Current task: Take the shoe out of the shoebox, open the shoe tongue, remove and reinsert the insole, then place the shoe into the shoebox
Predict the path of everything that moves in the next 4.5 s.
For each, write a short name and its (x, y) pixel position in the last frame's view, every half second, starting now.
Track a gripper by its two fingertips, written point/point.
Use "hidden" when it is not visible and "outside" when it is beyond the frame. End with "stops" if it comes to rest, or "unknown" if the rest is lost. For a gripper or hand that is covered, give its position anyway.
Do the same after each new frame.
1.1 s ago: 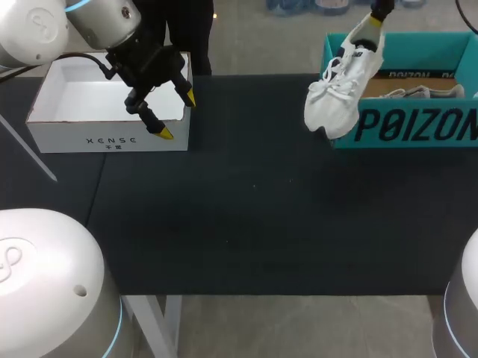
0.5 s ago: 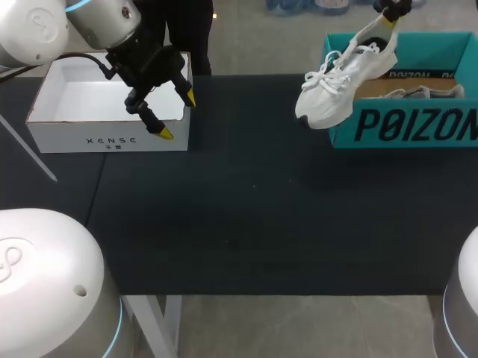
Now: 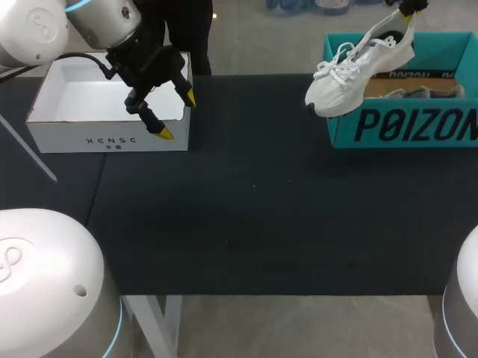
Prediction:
white sneaker: (360, 67) (402, 43) (406, 42) (409, 41) (404, 50) (401, 58) (400, 67) (400, 76) stops
robot's right gripper: (407, 19)/(410, 18) (463, 14)/(467, 14) (470, 17)/(473, 17) (471, 19)/(474, 19) (463, 34)/(466, 35) (455, 41)/(458, 41) (453, 51)/(455, 52) (452, 64)/(454, 64) (450, 68)/(454, 69) (439, 52)/(467, 57)

